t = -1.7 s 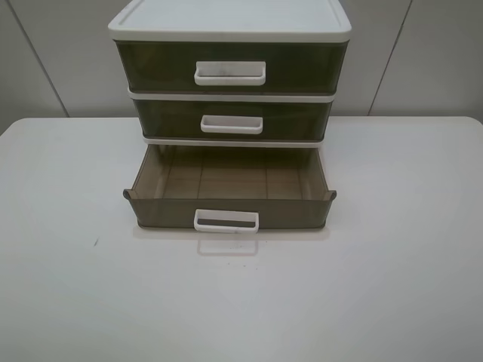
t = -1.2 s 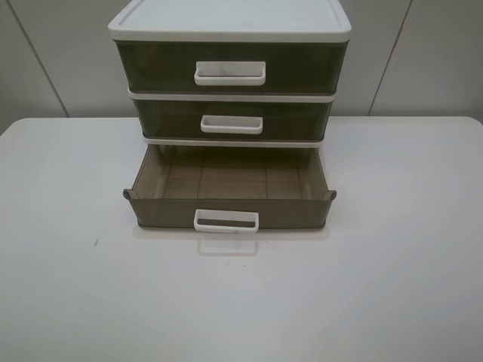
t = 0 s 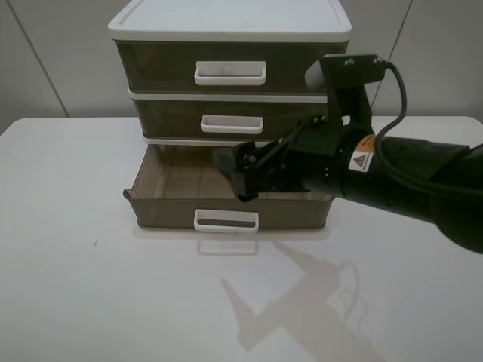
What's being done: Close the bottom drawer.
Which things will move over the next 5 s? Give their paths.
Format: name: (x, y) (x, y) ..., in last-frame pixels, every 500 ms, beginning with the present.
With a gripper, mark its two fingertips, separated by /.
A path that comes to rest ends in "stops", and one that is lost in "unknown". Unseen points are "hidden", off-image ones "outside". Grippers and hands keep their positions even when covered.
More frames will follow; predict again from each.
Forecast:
translucent olive drawer with white handle: (230, 186) (230, 186) (230, 186) (230, 186) (231, 185) (231, 185) (234, 177) (234, 166) (234, 156) (234, 152) (234, 149)
black robot gripper: (217, 155)/(276, 143) (227, 174)/(265, 167) (237, 194)/(254, 190) (240, 206)/(246, 204) (236, 208)/(242, 206) (231, 210)/(237, 208) (235, 195)/(241, 194) (235, 179)/(241, 179) (233, 168)/(239, 167) (235, 162)/(241, 161) (239, 158)/(244, 157)

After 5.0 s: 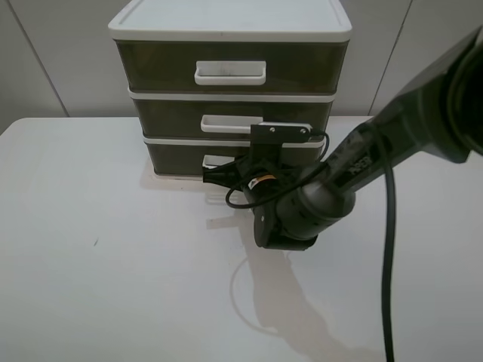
black robot gripper: (239, 158)/(244, 157) (247, 169)/(254, 168) (287, 182)/(324, 176) (309, 189)/(364, 180) outside outside outside outside outside outside outside

